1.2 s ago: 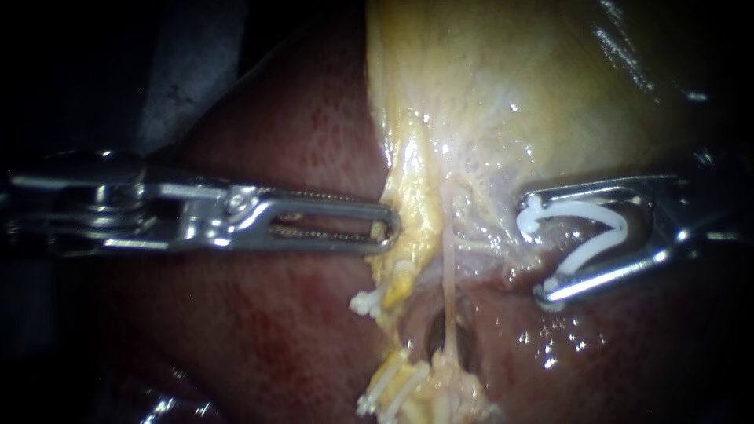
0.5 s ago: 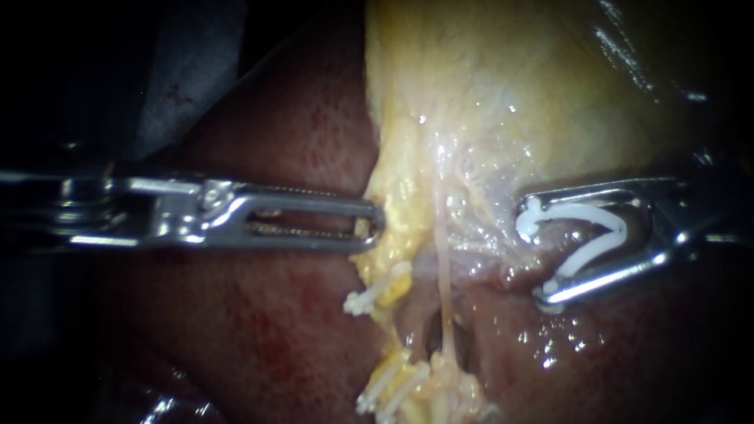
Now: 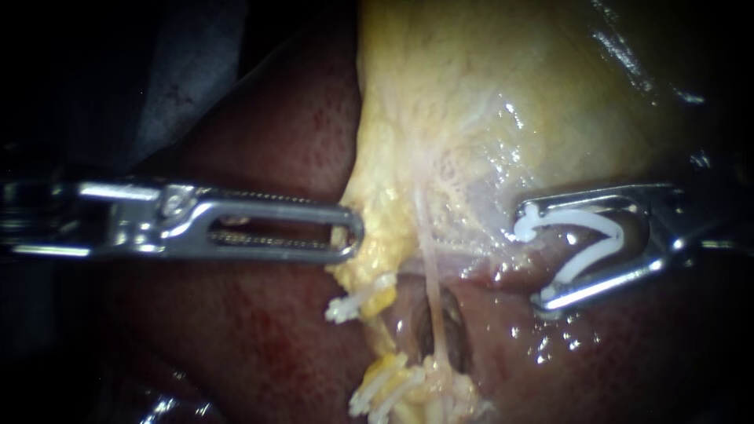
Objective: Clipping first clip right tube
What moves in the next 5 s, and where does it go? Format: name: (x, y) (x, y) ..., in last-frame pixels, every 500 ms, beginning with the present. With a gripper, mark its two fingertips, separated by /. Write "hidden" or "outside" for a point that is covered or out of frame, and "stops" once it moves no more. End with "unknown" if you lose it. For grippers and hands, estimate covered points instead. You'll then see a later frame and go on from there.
white surgical clip: (570, 250) (550, 285) (503, 330) (497, 331) (490, 332) (472, 329) (451, 325) (449, 329) (445, 333) (445, 338) (448, 344)
right gripper: (516, 208)/(535, 311) (497, 241)/(515, 344) (455, 296)/(470, 389) (449, 298)/(464, 386) (444, 300)/(458, 383) (428, 298)/(440, 380) (410, 296)/(419, 376) (406, 299)/(416, 379) (403, 306)/(411, 382) (403, 314)/(410, 383) (404, 336)/(406, 373)

